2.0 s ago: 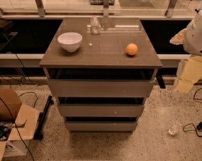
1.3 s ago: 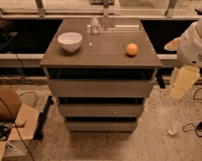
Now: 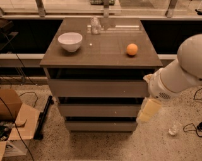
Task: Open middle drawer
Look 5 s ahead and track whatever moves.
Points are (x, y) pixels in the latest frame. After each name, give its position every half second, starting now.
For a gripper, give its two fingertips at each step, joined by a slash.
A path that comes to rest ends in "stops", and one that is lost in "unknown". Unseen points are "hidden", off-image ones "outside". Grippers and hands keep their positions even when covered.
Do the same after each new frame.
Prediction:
robot gripper: (144, 78)/(139, 121) (140, 87)/(131, 127) (138, 92)/(126, 128) (135, 97)/(124, 129) (132, 97)/(121, 129) (129, 99)/(119, 128) (132, 102)/(122, 128) (131, 100)/(121, 124) (128, 98)/(117, 120) (125, 100)/(114, 120) (124, 102)/(112, 122)

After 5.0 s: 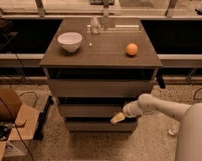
gray drawer: (101, 109) (100, 110) (100, 110) (100, 110) (100, 110) (100, 111) (100, 111) (100, 112) (100, 114) stops
robot gripper: (124, 102)/(112, 122) (124, 103)/(113, 119) (123, 104)/(112, 122) (123, 104)/(111, 125) (123, 104)/(111, 125) (123, 105)/(113, 123) (122, 108)/(116, 116) (122, 109)/(115, 118) (120, 110)/(113, 125) (121, 108)/(113, 129) (120, 113)/(115, 131)

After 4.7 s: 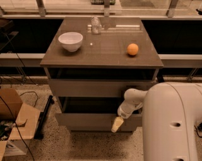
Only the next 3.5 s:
gray drawer: (101, 114) (100, 115) (100, 117) (100, 120) (100, 121) (100, 124) (100, 125) (100, 127)
robot gripper: (120, 108)/(113, 131) (120, 115)/(116, 132) (120, 121)/(118, 134) (121, 125)/(118, 140) (122, 126)/(117, 150) (123, 128)/(116, 152) (124, 133)/(115, 158) (124, 135)/(115, 160)

